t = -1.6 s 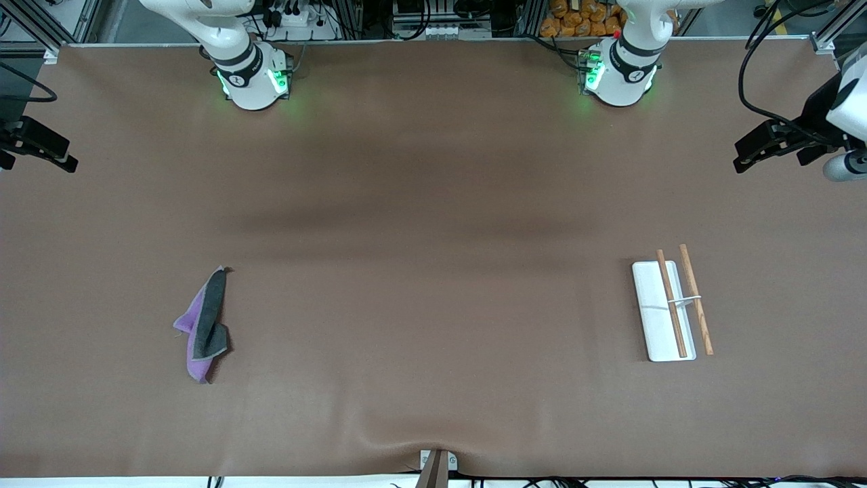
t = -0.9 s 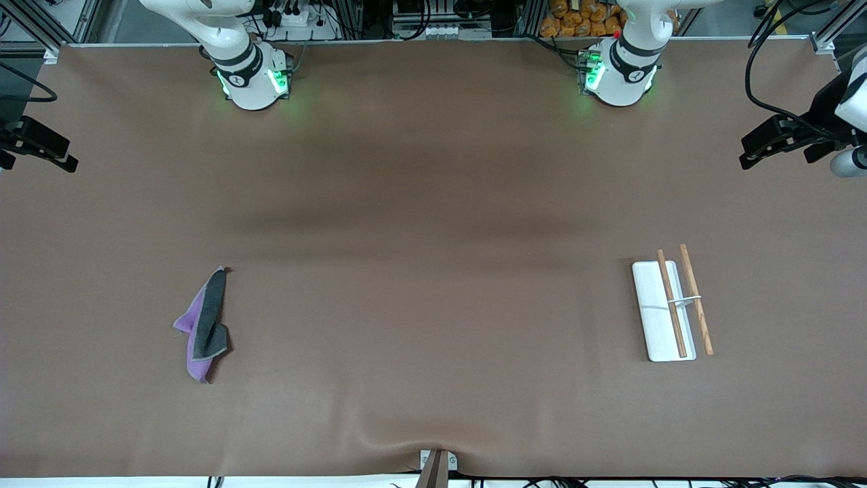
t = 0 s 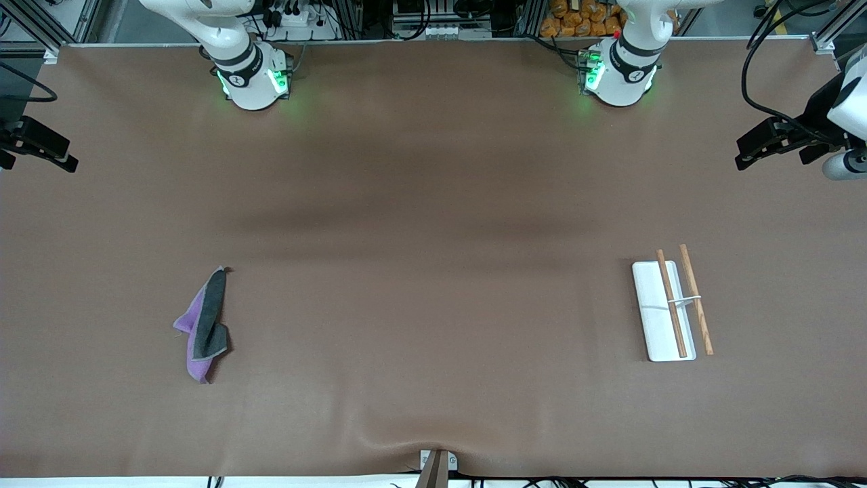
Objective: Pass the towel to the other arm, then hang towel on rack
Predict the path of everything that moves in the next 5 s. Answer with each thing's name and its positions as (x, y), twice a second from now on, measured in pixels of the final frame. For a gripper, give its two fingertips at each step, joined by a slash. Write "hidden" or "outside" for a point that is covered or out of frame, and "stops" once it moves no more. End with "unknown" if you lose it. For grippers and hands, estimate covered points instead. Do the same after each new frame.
purple and grey towel: (205, 325) (205, 325) (205, 325) (205, 325) (205, 325) (205, 325) (205, 325) (205, 326) (205, 333) (207, 345) (222, 358)
robot's right gripper: (16, 164)/(74, 167) (28, 184)/(84, 186) (60, 266)/(112, 268) (154, 321)/(199, 318) (178, 347)/(220, 343) (165, 374)/(207, 368) (175, 369)/(213, 369) (178, 363)/(214, 366) (190, 364)/(199, 365) (191, 378)/(192, 378) (209, 371)/(210, 371)

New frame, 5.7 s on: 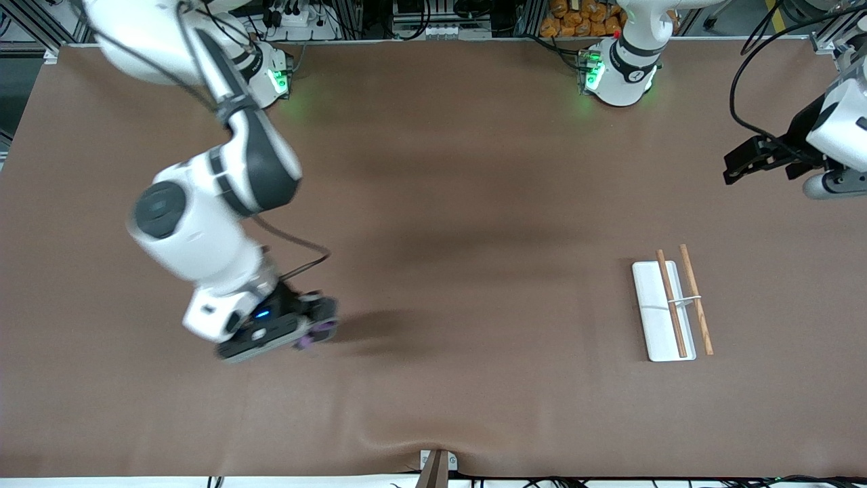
purple and grey towel: (312, 327) (395, 285) (460, 234) (503, 194) (514, 178) stops
robot's left gripper: (728, 181)/(785, 175) (692, 211)/(745, 204) (631, 238)/(671, 225) (590, 252)/(620, 227) (585, 240)/(613, 210) (552, 229)/(577, 199) (528, 219)/(547, 193) (529, 200)/(550, 175) (530, 191)/(544, 174) (535, 180)/(536, 180) (539, 183)/(539, 183)
robot's right gripper: (309, 333)/(311, 332) (394, 289)/(395, 289) (470, 240)/(472, 239) (524, 178)/(526, 177) (528, 173)/(529, 173) stops

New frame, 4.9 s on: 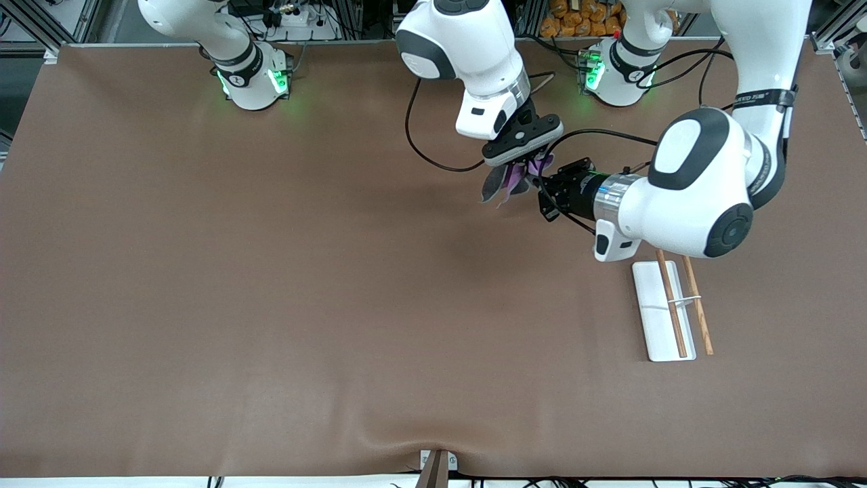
purple and grey towel: (515, 175) (517, 192) (550, 229) (564, 236) (600, 258) (636, 279) (671, 287) (689, 287) (699, 286) (681, 287) (673, 287)
robot's left gripper: (537, 182)/(537, 181) (553, 188)/(554, 187) (570, 197)/(570, 196) (604, 222)/(604, 222) (628, 250)/(628, 250) (668, 266)/(669, 266) (724, 272)/(725, 272) (761, 279)/(762, 279) (781, 279)/(782, 279) (774, 279)/(785, 281) (778, 276)/(820, 283)
robot's right gripper: (531, 167)/(533, 167) (522, 173)/(538, 166) (507, 175)/(550, 156) (477, 187)/(522, 171) (364, 236)/(412, 225) (233, 247)/(282, 246) (84, 237)/(136, 234) (39, 180)/(92, 182) (29, 160)/(83, 165) (40, 162)/(93, 165) (23, 161)/(77, 166)

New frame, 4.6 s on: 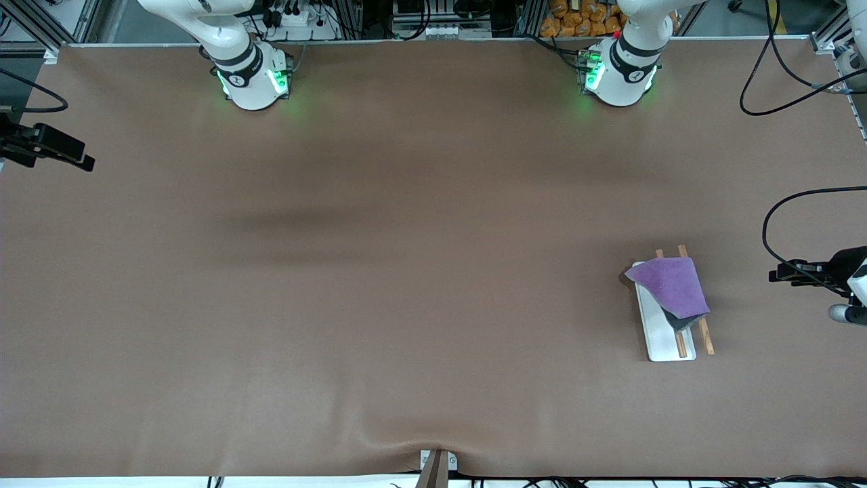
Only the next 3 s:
robot's left gripper: (773, 277)/(793, 281) (792, 273)/(838, 281) (804, 229)/(857, 234) (765, 218)/(815, 211) (746, 204)/(798, 199) (737, 178)/(789, 172) (735, 158)/(792, 152)
robot's right gripper: (37, 162)/(90, 166) (19, 164)/(74, 168) (13, 173)/(68, 178) (15, 175)/(70, 179) (15, 175)/(70, 180) (10, 175)/(65, 180) (4, 174)/(58, 180)

